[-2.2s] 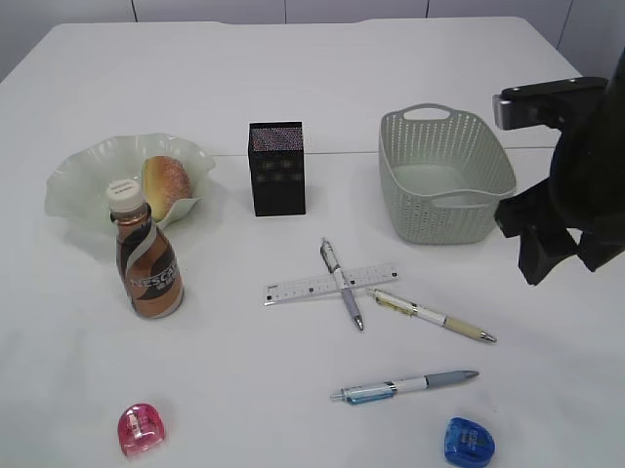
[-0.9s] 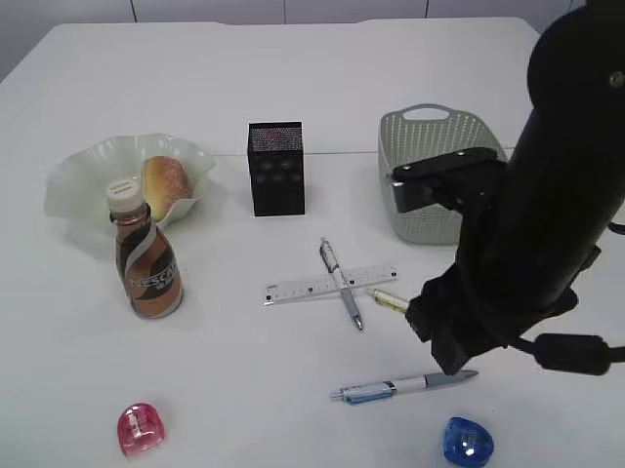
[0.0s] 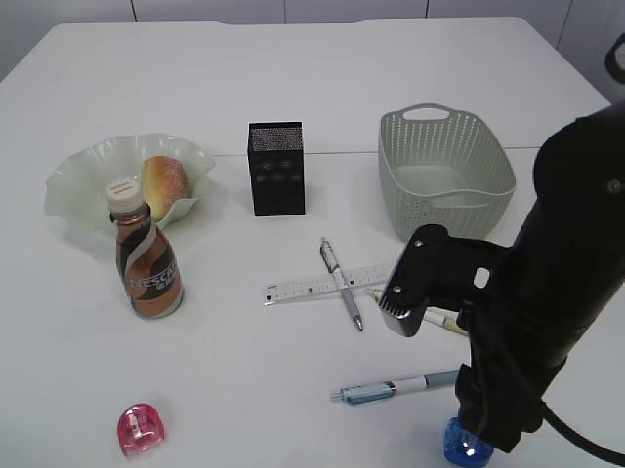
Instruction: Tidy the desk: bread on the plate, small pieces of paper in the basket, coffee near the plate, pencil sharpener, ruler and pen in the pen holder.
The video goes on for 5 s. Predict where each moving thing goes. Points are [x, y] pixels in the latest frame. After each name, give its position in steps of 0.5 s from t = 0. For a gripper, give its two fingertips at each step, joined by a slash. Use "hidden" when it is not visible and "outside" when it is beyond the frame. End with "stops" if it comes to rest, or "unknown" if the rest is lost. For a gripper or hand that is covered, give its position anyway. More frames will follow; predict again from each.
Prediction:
blue pencil sharpener: [469, 442] [469, 442] [469, 442] [469, 442] [469, 442] [469, 442] hidden [469, 442] [468, 441] [466, 436] [448, 403]
robot's right gripper: [473, 426]/[482, 376] [469, 456]/[479, 400] [458, 450]/[468, 394] [464, 454]/[472, 397] [467, 465]/[473, 409] outside/[473, 418] outside/[469, 418] [463, 463]/[468, 422] [465, 462]/[469, 429] [462, 458]/[468, 426] [452, 429]/[458, 396]

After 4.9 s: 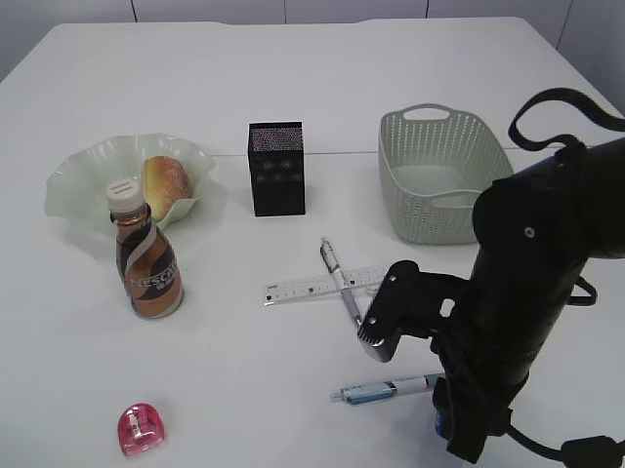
blue pencil sharpener: [458, 419] [394, 316] [354, 237] [314, 158] [283, 96] [281, 92] [282, 112] [284, 142] hidden hidden hidden
robot's right gripper: [454, 435]/[461, 402] [381, 315]/[393, 288] [333, 157]/[352, 137] [294, 110]/[315, 94] [283, 103]/[304, 90] [278, 96]/[300, 85] [277, 103]/[301, 92] [274, 104]/[304, 91] [273, 132]/[303, 120] [255, 188]/[292, 177] [227, 258]/[273, 243]

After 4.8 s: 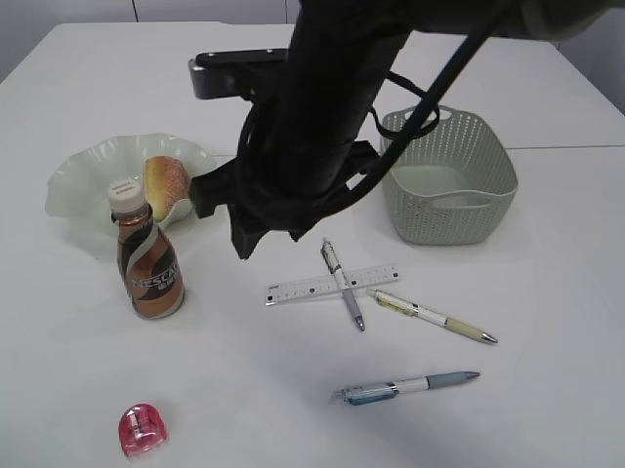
robot's left gripper: outside outside outside outside/[39, 319] [78, 391]/[132, 378] [113, 395]/[165, 362] [102, 436]/[156, 404] [110, 422]/[163, 393] [109, 428]/[162, 400] [111, 429]/[164, 401] [111, 441]/[163, 415]
robot's right gripper: [244, 244]/[287, 230] [238, 267]/[283, 251] [250, 266]/[293, 245] [329, 241]/[366, 220] [384, 215]/[421, 199] [381, 217]/[417, 202] stops

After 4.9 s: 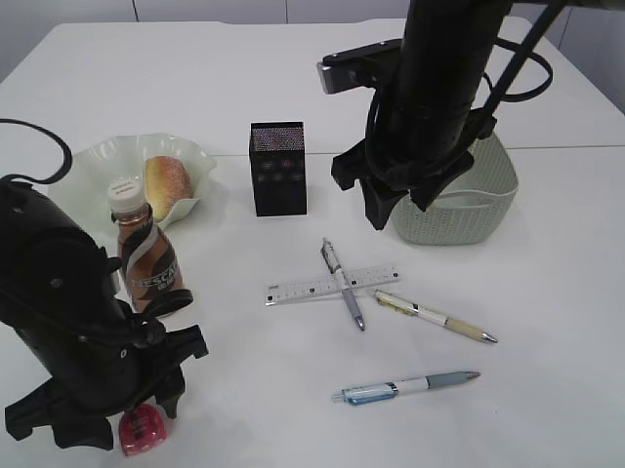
pink pencil sharpener: [142, 429] [145, 429] [146, 429] [149, 429] [169, 391] [195, 277] [211, 214] [217, 152] [223, 89] [233, 45] [254, 72]
robot's left gripper: [111, 438]/[163, 411] [119, 442]/[170, 415] [121, 446]/[172, 420] [130, 441]/[165, 423] [154, 401]/[188, 381] [182, 279]/[213, 270] [197, 210]/[224, 204] [166, 139]/[191, 132] [190, 37]/[215, 30] [223, 44]/[246, 38] [248, 83]/[269, 79]

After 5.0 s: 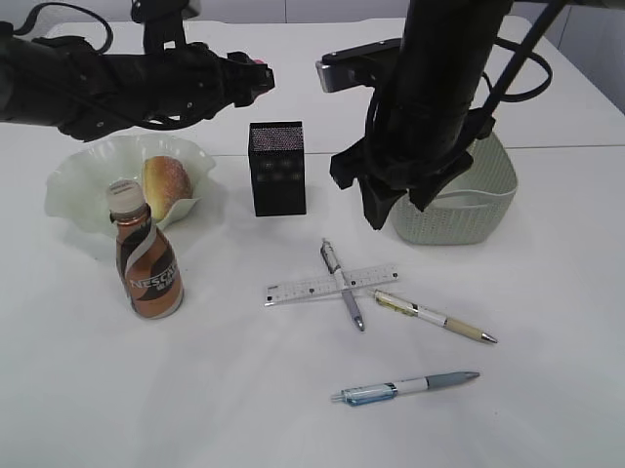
robot's left gripper: [248, 83]/[269, 79] [258, 86]/[278, 82] [257, 86]/[280, 81] [255, 85]/[284, 80] [194, 22]/[229, 15] [100, 58]/[144, 60] [68, 103]/[108, 112] [2, 185]/[43, 196] outside outside outside
robot's right gripper: [377, 219]/[413, 204] [378, 218]/[414, 203] [378, 218]/[415, 203] [379, 219]/[415, 203] [379, 218]/[415, 203] [379, 218]/[415, 203] [379, 218]/[415, 203] [381, 203]/[420, 188] [380, 219]/[422, 209] [380, 224]/[417, 209] [342, 222]/[364, 198]

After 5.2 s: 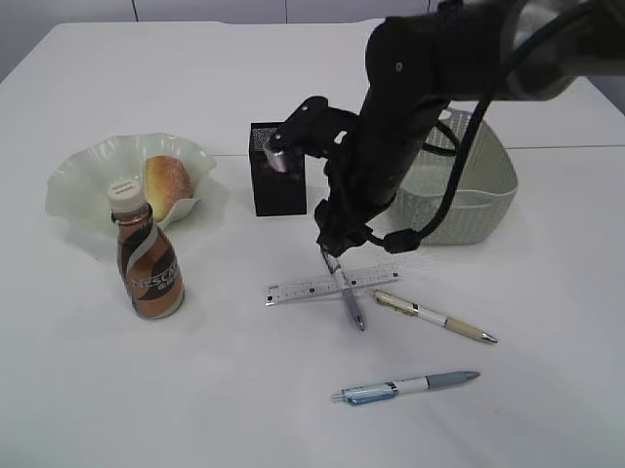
clear plastic ruler: [332, 284] [332, 284] [332, 284] [332, 284] [333, 284] [335, 286] [334, 286] [299, 253] [311, 188] [295, 126] [277, 85]
robot's right gripper: [333, 245]/[349, 218] [328, 266]/[325, 236] [323, 286]/[317, 257] [319, 296]/[313, 268] [317, 302]/[312, 275] [320, 297]/[316, 278] [320, 297]/[316, 278] [285, 259]/[283, 241] [299, 187]/[300, 171] [286, 121]/[288, 105] [263, 57]/[272, 45]

